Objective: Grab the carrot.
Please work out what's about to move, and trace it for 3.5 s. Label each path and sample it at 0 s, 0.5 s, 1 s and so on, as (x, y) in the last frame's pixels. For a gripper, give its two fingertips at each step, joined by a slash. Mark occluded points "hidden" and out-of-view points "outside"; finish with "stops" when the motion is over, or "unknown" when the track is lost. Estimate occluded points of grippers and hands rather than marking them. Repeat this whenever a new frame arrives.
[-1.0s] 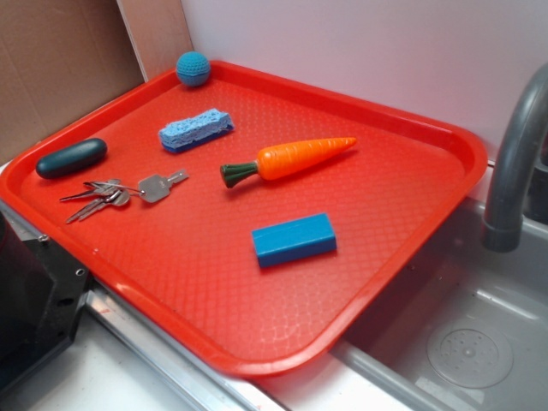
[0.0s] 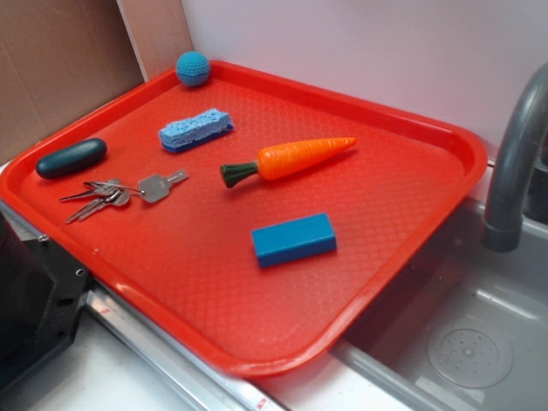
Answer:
orange toy carrot: (289, 159) (289, 159) (289, 159) (289, 159) (289, 159) (292, 165) (289, 164) (288, 147)
robot's right gripper: outside outside (289, 5)/(339, 25) (299, 64)/(343, 90) (271, 116)/(309, 147) (259, 157)/(294, 190) (260, 161)/(286, 184) (258, 158)/(283, 181)

